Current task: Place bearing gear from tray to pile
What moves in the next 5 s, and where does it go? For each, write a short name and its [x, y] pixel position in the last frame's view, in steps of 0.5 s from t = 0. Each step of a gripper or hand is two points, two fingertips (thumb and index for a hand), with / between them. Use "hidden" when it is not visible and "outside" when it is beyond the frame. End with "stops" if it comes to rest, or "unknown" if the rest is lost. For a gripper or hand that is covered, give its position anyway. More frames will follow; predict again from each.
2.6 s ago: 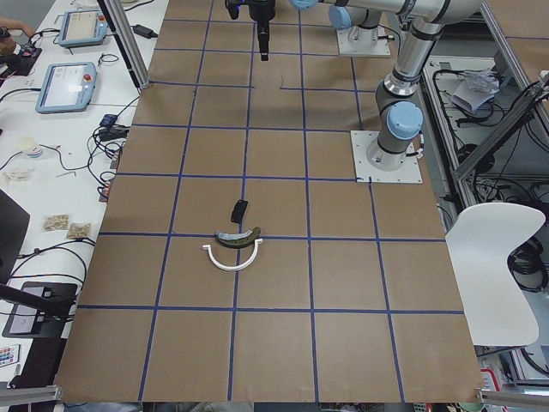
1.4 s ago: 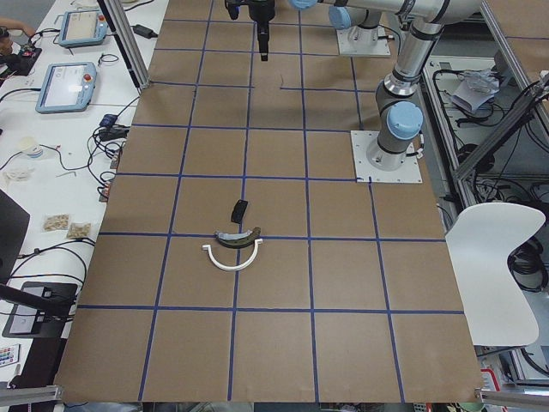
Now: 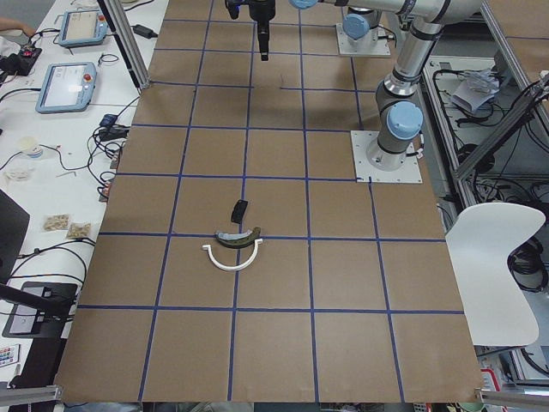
small black bearing gear: hidden [250, 22] [249, 43] [248, 65] [248, 81] [249, 87] [249, 87] [249, 87] [249, 87] [249, 88] [249, 92]
robot's left gripper: [265, 61]/[265, 44] [265, 61]/[265, 44] [265, 61]/[265, 44] [265, 61]/[265, 44] [265, 59]/[264, 41] [246, 64]/[246, 46] [243, 78]/[243, 63] [248, 88]/[248, 74] [246, 91]/[246, 78] [248, 92]/[248, 83] [250, 92]/[250, 88]
robot's right gripper: outside [251, 20]/[252, 18] [252, 69]/[253, 66] [253, 83]/[254, 79] [246, 62]/[250, 51] [245, 13]/[247, 1] outside outside outside outside outside

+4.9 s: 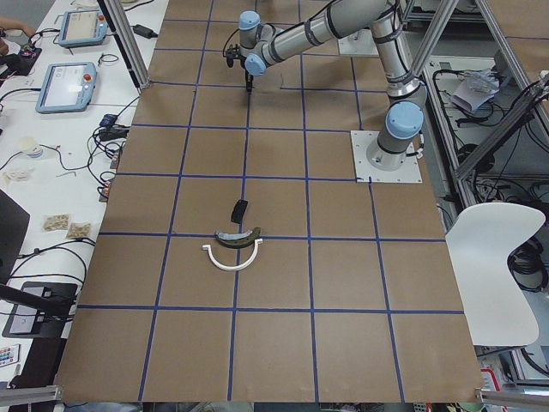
small black bearing gear: [249, 89] [248, 117] [246, 144] [247, 169] [252, 188] [257, 206] stops
robot's left gripper: [250, 92]/[250, 88] [245, 92]/[245, 89] [238, 119]/[239, 115] [253, 184]/[254, 178] [263, 207]/[264, 202] [261, 210]/[263, 202] [254, 200]/[257, 184] [243, 151]/[245, 135] [244, 120]/[244, 104] [251, 102]/[251, 85] [257, 89]/[255, 74]
robot's right gripper: outside outside outside outside outside outside [258, 1]/outside [259, 59]/[260, 56] [258, 89]/[259, 85] [253, 78]/[254, 67] [258, 18]/[260, 6]

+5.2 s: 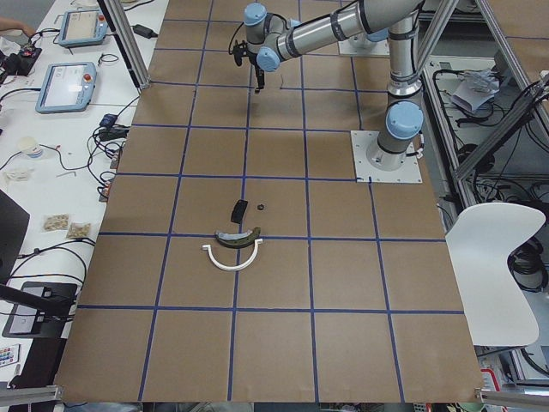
small black bearing gear: [256, 91] [258, 93] [259, 93] [259, 94] [254, 129] [248, 164] [254, 198] stops
hand on the left: [29, 37]/[35, 37] [29, 37]/[35, 37] [29, 37]/[35, 37] [29, 37]/[35, 37] [22, 39]/[29, 39] [14, 42]/[24, 41] [3, 43]/[9, 42] outside outside outside outside
robot's left gripper: [261, 89]/[260, 76] [260, 95]/[259, 84] [259, 98]/[258, 87] [259, 96]/[259, 91] [251, 102]/[252, 97] [247, 153]/[248, 148] [260, 196]/[261, 189] [261, 201]/[262, 194] [256, 205]/[259, 187] [249, 163]/[251, 143] [251, 92]/[251, 74]

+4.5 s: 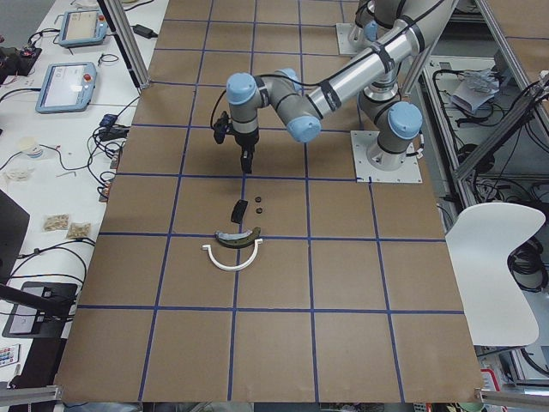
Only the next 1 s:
robot's left gripper: [248, 157]/[250, 138] [252, 89]/[252, 71] [266, 71]/[265, 53]

